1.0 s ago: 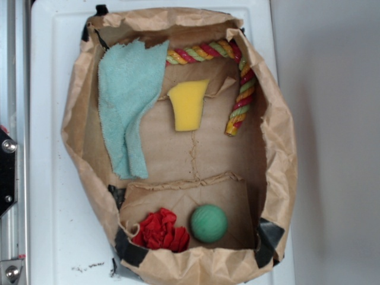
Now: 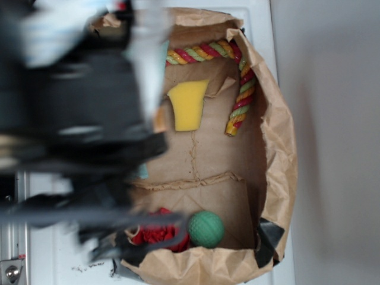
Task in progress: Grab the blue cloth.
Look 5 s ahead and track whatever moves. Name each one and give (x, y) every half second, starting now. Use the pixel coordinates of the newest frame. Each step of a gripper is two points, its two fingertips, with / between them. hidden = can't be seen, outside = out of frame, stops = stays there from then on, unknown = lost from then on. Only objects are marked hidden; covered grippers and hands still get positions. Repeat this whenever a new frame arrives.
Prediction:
robot's right gripper: (121, 118)/(128, 200) (155, 60)/(161, 125) (155, 59)/(160, 123) (121, 65)/(107, 120) (135, 59)/(128, 112) (148, 69)/(159, 125) (142, 68)/(169, 116) (144, 70)/(176, 114) (131, 71)/(175, 105) (126, 65)/(169, 95) (130, 75)/(172, 102)

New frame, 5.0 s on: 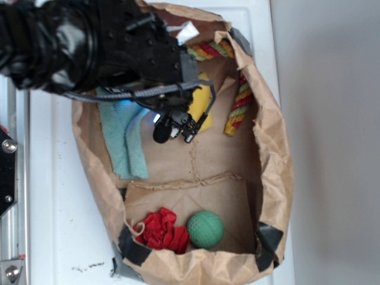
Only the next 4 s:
blue cloth: (128, 102) (131, 106) (134, 109) (132, 109) (129, 109) (127, 114) (135, 121) (148, 137) (156, 156)
robot's right gripper: (130, 75)/(172, 102) (138, 79)/(169, 101) (146, 87)/(160, 98) (145, 89)/(156, 97) (158, 69)/(167, 82) (156, 94)/(158, 110) (170, 99)/(169, 118) (192, 125)/(192, 144) (195, 149)/(196, 168)

